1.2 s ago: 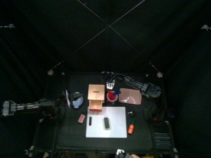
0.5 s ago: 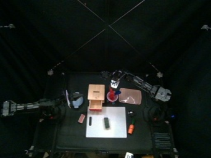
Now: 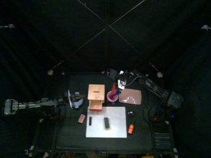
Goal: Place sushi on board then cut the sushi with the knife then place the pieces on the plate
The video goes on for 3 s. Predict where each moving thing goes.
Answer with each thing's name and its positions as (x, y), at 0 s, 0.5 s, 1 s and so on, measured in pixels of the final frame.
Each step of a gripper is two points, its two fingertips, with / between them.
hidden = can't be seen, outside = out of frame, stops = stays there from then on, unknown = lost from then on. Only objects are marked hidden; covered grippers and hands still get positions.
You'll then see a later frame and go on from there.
red plastic knife: (114, 90) (110, 95) (105, 100) (103, 103) (104, 105) stops
robot's left gripper: (84, 97)/(84, 98) (89, 96)/(90, 103) (92, 102)/(92, 109) (94, 102)/(94, 109) (93, 102)/(93, 110) (94, 104)/(94, 111) (95, 104)/(95, 111)
robot's right gripper: (115, 86)/(115, 85) (114, 93)/(114, 92) (111, 100)/(111, 99) (111, 103)/(111, 102) stops

